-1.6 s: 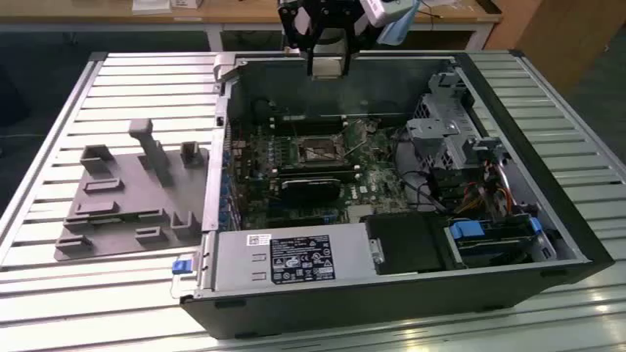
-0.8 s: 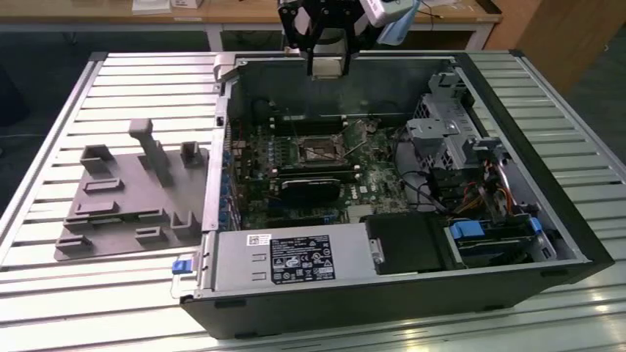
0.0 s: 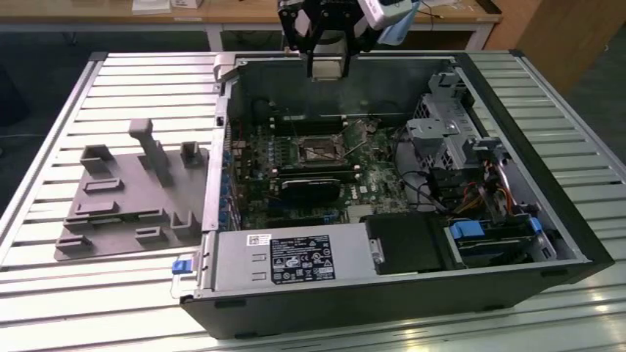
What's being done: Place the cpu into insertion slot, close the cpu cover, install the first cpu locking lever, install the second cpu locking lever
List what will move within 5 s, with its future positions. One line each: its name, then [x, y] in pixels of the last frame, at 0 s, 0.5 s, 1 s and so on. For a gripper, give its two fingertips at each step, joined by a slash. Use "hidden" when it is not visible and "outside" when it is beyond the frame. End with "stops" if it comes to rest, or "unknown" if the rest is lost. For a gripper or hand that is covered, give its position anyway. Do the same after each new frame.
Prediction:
silver square CPU: [327, 70] [326, 75] [326, 80] [326, 84] [326, 87] [327, 90] [327, 93] [327, 95] [327, 98] stops
gripper: [340, 83]/[312, 83] [340, 88]/[312, 87] [339, 92]/[312, 91] [340, 96]/[312, 93] [340, 99]/[313, 96] [341, 103]/[314, 98] [341, 107]/[315, 100] [341, 110]/[316, 102] [341, 112]/[317, 103] stops

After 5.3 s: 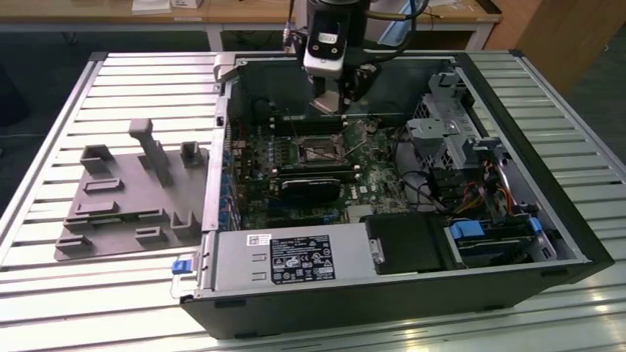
silver square CPU: [328, 103] [328, 105] [328, 108] [328, 109] [328, 111] [328, 113] [328, 115] [328, 117] [328, 119] stops
gripper: [341, 118]/[321, 105] [341, 120]/[322, 106] [341, 123]/[323, 108] [340, 125]/[325, 109] [339, 128]/[326, 111] [339, 131]/[327, 113] [338, 133]/[329, 115] [337, 135]/[330, 117] [336, 137]/[331, 119] [334, 139]/[331, 121] [333, 142]/[330, 123]

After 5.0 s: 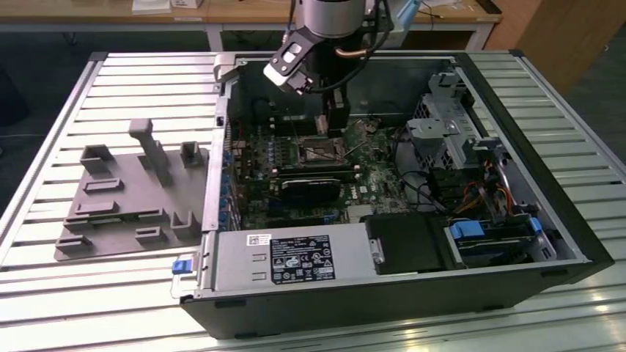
silver square CPU: [327, 123] [326, 126] [326, 128] [325, 130] [324, 132] [322, 135] [321, 137] [320, 138] [320, 140] stops
gripper: [333, 142]/[330, 123] [333, 144]/[328, 126] [332, 147]/[327, 128] [331, 148]/[326, 130] [330, 150]/[325, 132] [328, 152]/[323, 134] [326, 153]/[321, 135] [325, 154]/[321, 136] [324, 155]/[320, 137] stops

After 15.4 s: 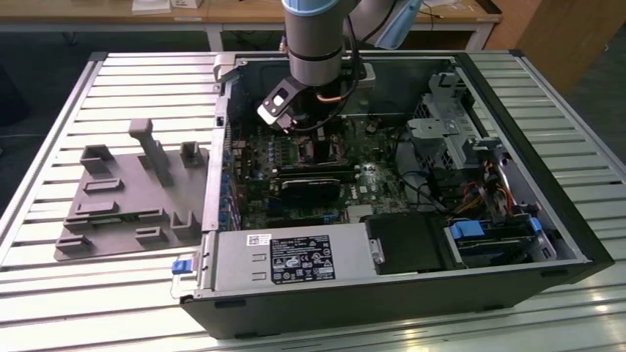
gripper: [320, 164]/[317, 146] [320, 165]/[317, 145] [320, 164]/[317, 144] [320, 161]/[317, 141] [320, 161]/[317, 140] [320, 160]/[318, 142] [319, 157]/[318, 146] stops

